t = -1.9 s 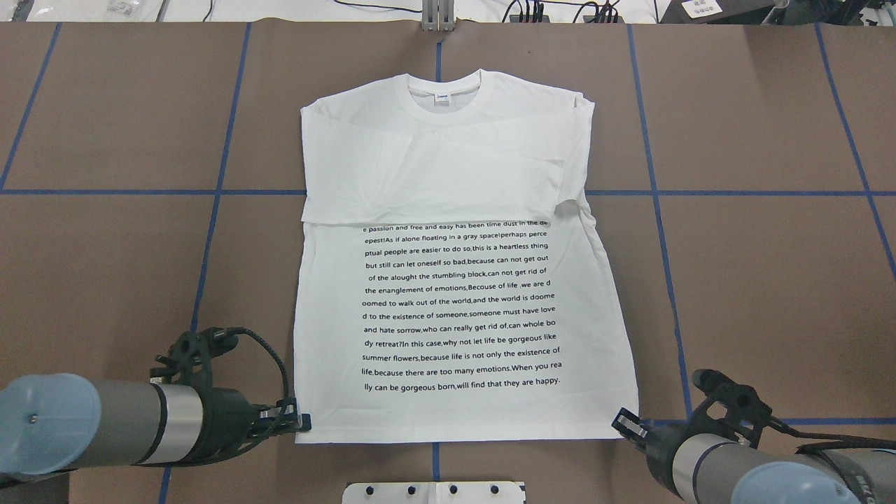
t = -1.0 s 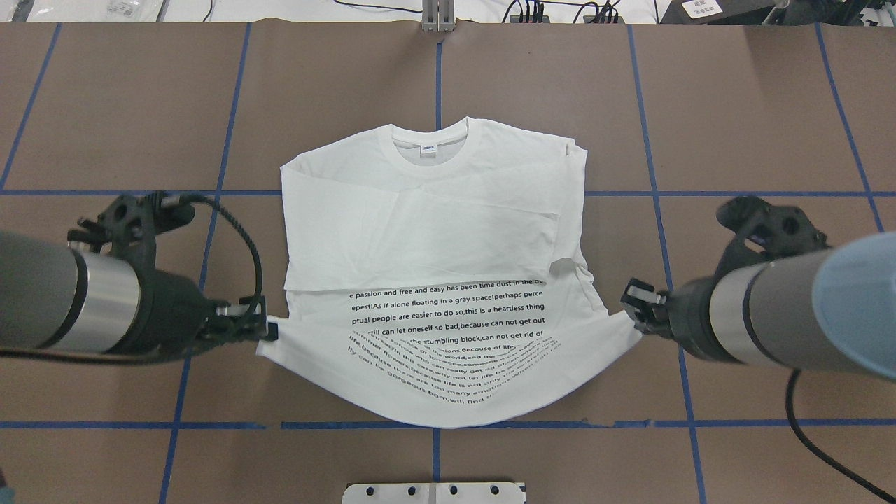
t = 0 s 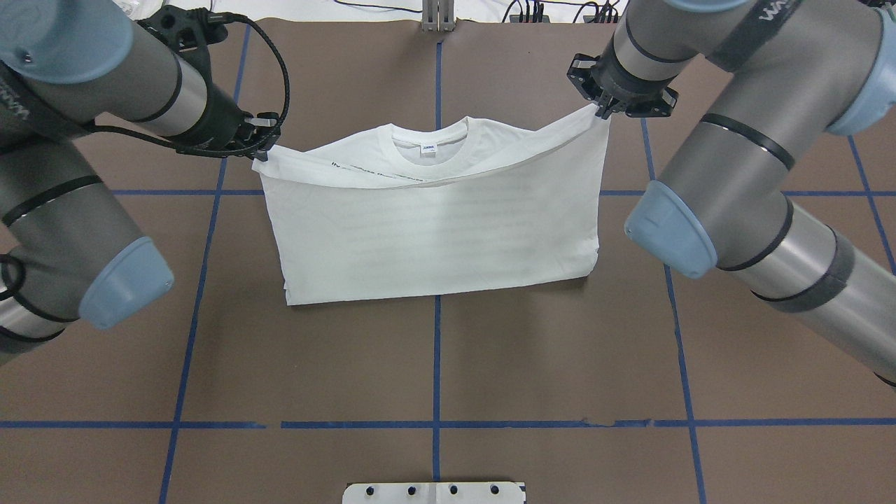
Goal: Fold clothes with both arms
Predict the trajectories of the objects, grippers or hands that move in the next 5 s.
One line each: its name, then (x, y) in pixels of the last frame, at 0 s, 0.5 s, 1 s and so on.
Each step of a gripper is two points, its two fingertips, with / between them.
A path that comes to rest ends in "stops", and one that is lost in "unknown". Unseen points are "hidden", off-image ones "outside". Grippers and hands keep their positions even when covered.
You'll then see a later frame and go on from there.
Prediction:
white T-shirt: (435, 211) (436, 211) (437, 212) (437, 214) (437, 214) (437, 214) (437, 214) (437, 214) (436, 214) (415, 214) (370, 203)
robot's left gripper: (262, 155)/(263, 155) (286, 144)/(288, 143) (291, 148)/(292, 148) (273, 154)/(304, 154) (247, 206)/(297, 206) (266, 268)/(313, 263) (271, 278)/(316, 272) (280, 278)/(316, 274) (298, 276)/(302, 275) (270, 261)/(271, 261) (200, 182)/(201, 182)
robot's right gripper: (602, 112)/(603, 113) (571, 97)/(572, 98) (565, 113)/(567, 113) (550, 113)/(580, 118) (540, 112)/(592, 118) (539, 111)/(590, 117) (539, 112)/(591, 118) (541, 114)/(592, 120) (541, 114)/(592, 120) (539, 114)/(591, 120) (530, 117)/(583, 123)

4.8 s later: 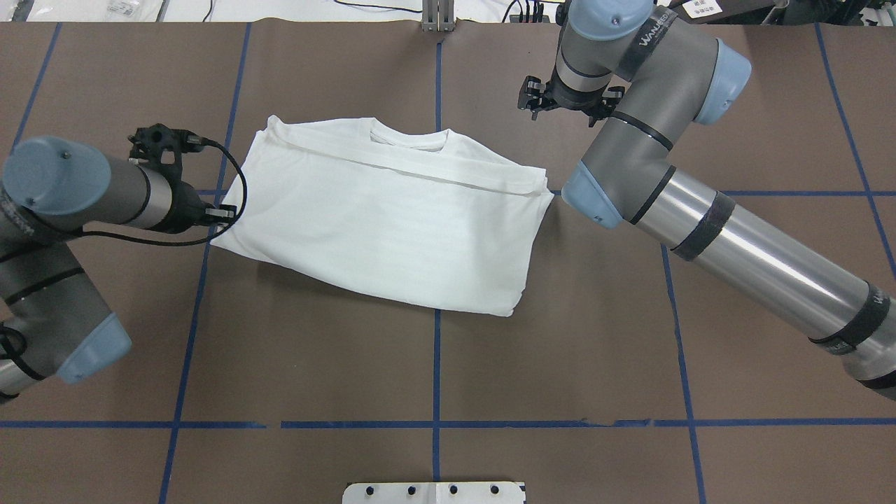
white T-shirt: (392, 213) (339, 188) (315, 176) stops
robot's left gripper: (229, 222)/(230, 222) (183, 128)/(184, 128) (179, 80)/(186, 82) (164, 76)/(206, 87) (157, 78)/(206, 91) (152, 83)/(201, 95) (150, 86)/(200, 98) stops
robot's right gripper: (536, 115)/(588, 121) (524, 116)/(576, 122) (510, 122)/(563, 128) (454, 126)/(504, 133) (402, 139)/(450, 144) (390, 146)/(431, 149) (394, 147)/(424, 148) (399, 150)/(422, 150) (400, 151)/(422, 149) (404, 152)/(424, 150) (411, 150)/(412, 150)

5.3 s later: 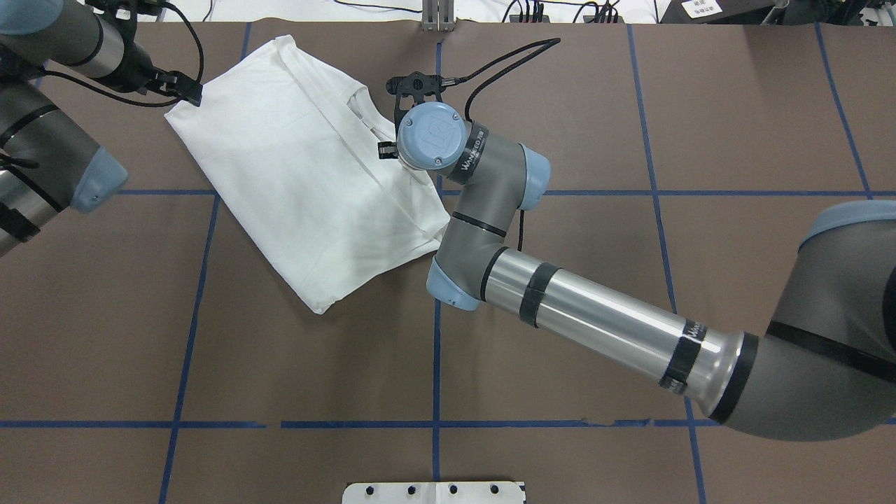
white T-shirt: (312, 174) (356, 200) (400, 227) (420, 244) stops
robot's left gripper: (148, 89)/(198, 101) (149, 89)/(198, 101) (150, 89)/(200, 101) (152, 90)/(201, 102) (157, 93)/(206, 104) (162, 96)/(210, 108) stops
robot's right gripper: (413, 152)/(414, 152) (452, 194)/(453, 194) (507, 249)/(509, 249) (513, 283)/(514, 283) (495, 279)/(524, 279) (451, 236)/(503, 236) (446, 244)/(496, 238) (459, 255)/(509, 245) (463, 263)/(512, 254) (466, 267)/(515, 258) (478, 271)/(526, 259)

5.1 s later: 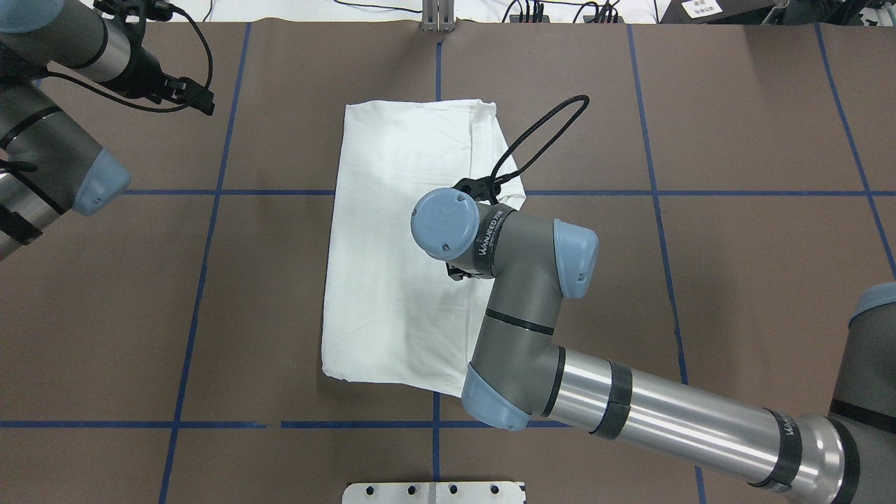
robot's right gripper: (483, 273)/(531, 260) (526, 280)/(574, 263) (535, 270)/(585, 250) (468, 254)/(518, 240) (446, 272)/(493, 261) (454, 284)/(492, 274) (464, 283)/(487, 277) (474, 283)/(490, 279) (481, 285)/(498, 280) (486, 286)/(502, 282) (495, 285)/(495, 285)

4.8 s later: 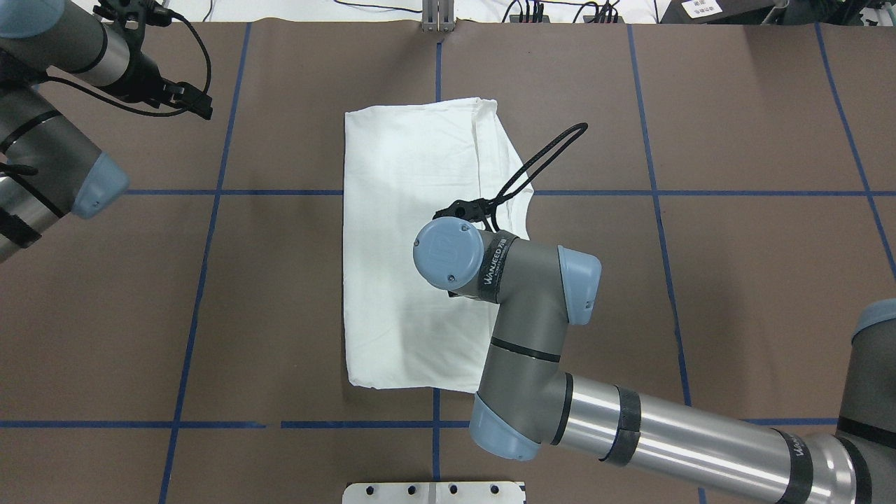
white T-shirt: (435, 246) (435, 246) (447, 251) (454, 254) stops
robot's left gripper: (162, 103)/(209, 115) (162, 103)/(209, 115) (163, 102)/(210, 114) (163, 102)/(210, 113) (167, 99)/(215, 109) (172, 105)/(220, 114) (213, 163)/(260, 167) (271, 261)/(316, 252) (326, 343)/(369, 324) (343, 380)/(386, 360) (356, 381)/(394, 364)
robot's right gripper: (491, 286)/(499, 284) (498, 283)/(498, 283) (542, 281)/(543, 281) (549, 282)/(560, 279) (509, 264)/(560, 255) (500, 237)/(557, 230) (507, 231)/(564, 218) (534, 262)/(588, 265) (560, 290)/(608, 305) (551, 301)/(599, 316) (550, 302)/(598, 317)

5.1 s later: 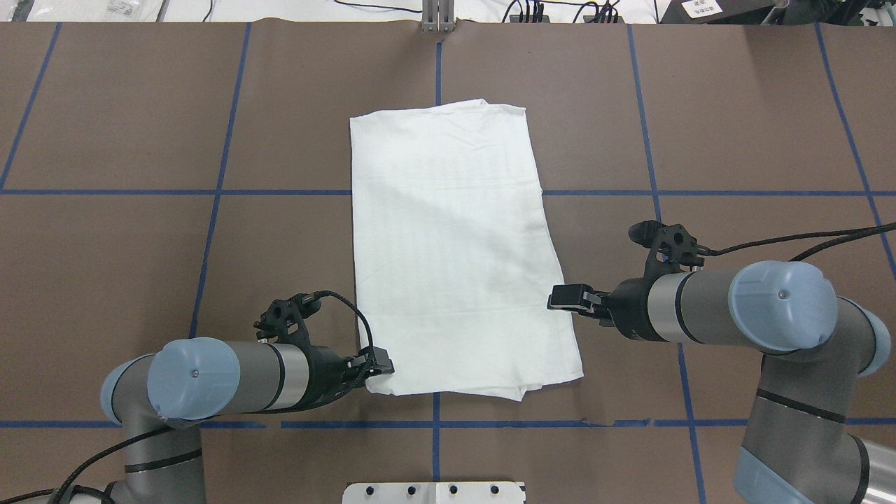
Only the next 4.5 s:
robot's left gripper: (359, 380)/(394, 365) (368, 380)/(393, 369) (368, 381)/(393, 370) (370, 386)/(393, 377) (384, 382)/(385, 382) (388, 381)/(389, 381) (390, 377)/(391, 377) stops
robot's right gripper: (550, 302)/(598, 317) (551, 303)/(599, 318) (552, 304)/(599, 319) (552, 305)/(600, 320) (550, 316)/(598, 333) (547, 330)/(591, 358) (545, 337)/(588, 367) (545, 342)/(586, 375) (539, 366)/(577, 404) (518, 372)/(550, 416)

